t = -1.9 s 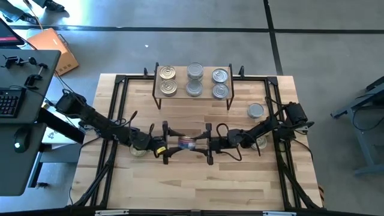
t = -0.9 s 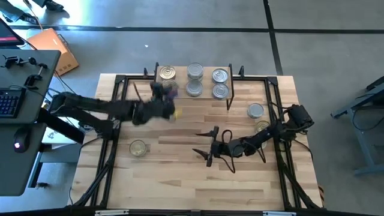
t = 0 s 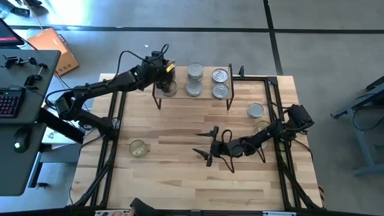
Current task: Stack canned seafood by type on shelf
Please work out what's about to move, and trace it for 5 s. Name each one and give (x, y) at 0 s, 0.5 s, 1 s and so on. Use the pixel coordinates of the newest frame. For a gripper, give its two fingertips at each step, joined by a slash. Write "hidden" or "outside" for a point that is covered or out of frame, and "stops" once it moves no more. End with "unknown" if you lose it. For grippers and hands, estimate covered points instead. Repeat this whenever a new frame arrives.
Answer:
robot's left gripper: (169, 61)/(169, 68) (167, 64)/(168, 72) (166, 65)/(166, 74) (166, 64)/(166, 75) (164, 65)/(166, 77) (161, 96)/(162, 104) (175, 140)/(174, 144) (181, 152)/(181, 154) (185, 157)/(184, 159) stops
robot's right gripper: (193, 149)/(196, 135) (193, 149)/(196, 135) (193, 149)/(196, 135) (193, 149)/(196, 135) (193, 149)/(196, 135) (193, 147)/(196, 134) (196, 157)/(198, 146) (207, 160)/(208, 154) (238, 152)/(239, 151) (250, 121)/(250, 121) (254, 110)/(254, 110)

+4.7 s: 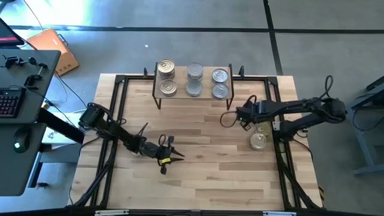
silver can: (256, 111) (256, 111) (256, 112) (218, 146) (193, 149) (185, 149) stops
robot's left gripper: (185, 157)/(184, 159) (185, 157)/(184, 159) (184, 158)/(184, 160) (184, 159)/(183, 162) (184, 160)/(183, 162) (182, 153)/(181, 159) (178, 156)/(176, 163) stops
robot's right gripper: (253, 116)/(253, 116) (254, 111)/(254, 111) (243, 126)/(243, 126) (218, 148)/(218, 148) (182, 150)/(182, 150) (189, 149)/(189, 148) (186, 142)/(188, 136) (188, 139)/(188, 139) stops

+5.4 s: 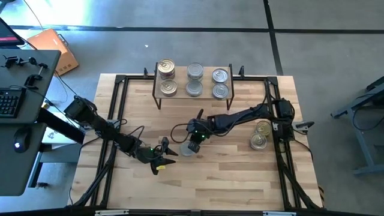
robot's right gripper: (190, 140)/(190, 140) (192, 158)/(190, 152) (188, 156)/(187, 152) (188, 156)/(188, 156) (186, 154)/(186, 154) (189, 157)/(188, 153) (189, 153)/(189, 153) (184, 155)/(184, 155) (185, 157)/(184, 153) (185, 154)/(184, 152) (184, 153)/(184, 153)

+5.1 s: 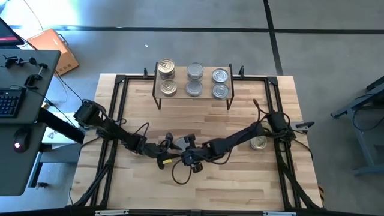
robot's left gripper: (182, 150)/(180, 155) (181, 148)/(180, 152) (181, 151)/(181, 151) (181, 152)/(181, 152) (181, 152)/(181, 152) (182, 152)/(182, 152) (184, 153)/(184, 153) (184, 154)/(184, 154) (185, 152)/(185, 152) (178, 143)/(178, 143) (179, 140)/(179, 140)
robot's right gripper: (184, 153)/(184, 153) (183, 153)/(183, 153) (182, 153)/(182, 153) (186, 152)/(186, 152) (189, 155)/(187, 147) (197, 151)/(195, 142) (196, 150)/(196, 143) (191, 152)/(190, 144) (191, 152)/(190, 145) (191, 155)/(191, 145) (190, 156)/(190, 146)

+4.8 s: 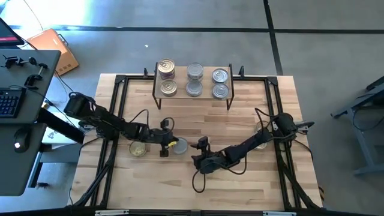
silver can: (179, 146) (178, 145) (179, 143) (179, 142) (179, 141) (180, 141) (180, 141) (179, 140) (178, 138) stops
robot's left gripper: (178, 140)/(178, 140) (174, 142)/(174, 142) (175, 139)/(175, 139) (178, 139)/(178, 139) (177, 146)/(177, 146) (173, 154)/(173, 155) (175, 147)/(172, 155) (175, 146)/(172, 153) (175, 145)/(172, 152) (175, 142)/(172, 149) (177, 135)/(176, 141)
robot's right gripper: (191, 155)/(191, 145) (187, 154)/(186, 144) (183, 156)/(180, 148) (185, 155)/(182, 148) (183, 147)/(183, 146) (183, 147)/(183, 147) (183, 150)/(182, 148) (183, 147)/(182, 144) (181, 145)/(180, 145) (179, 142)/(179, 142) (177, 141)/(177, 141)

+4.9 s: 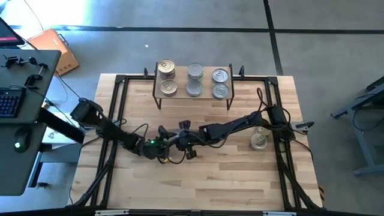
silver can: (175, 137) (176, 137) (176, 137) (185, 137) (184, 143) (181, 144) (184, 136) (185, 134) (186, 134) (185, 143) (183, 148)
robot's left gripper: (176, 134)/(175, 141) (178, 134)/(178, 140) (179, 134)/(178, 139) (179, 137)/(178, 142) (178, 145)/(177, 149) (176, 147)/(176, 151) (174, 143)/(174, 146) (178, 133)/(178, 134) (173, 137)/(173, 138) (179, 136)/(179, 136) (178, 138)/(178, 138)
robot's right gripper: (177, 141)/(177, 141) (177, 141)/(177, 141) (177, 140)/(177, 140) (193, 147)/(192, 140) (208, 147)/(209, 138) (207, 150)/(208, 143) (200, 153)/(202, 143) (198, 147)/(200, 138) (192, 141)/(193, 130) (190, 150)/(191, 137) (196, 168)/(195, 154)

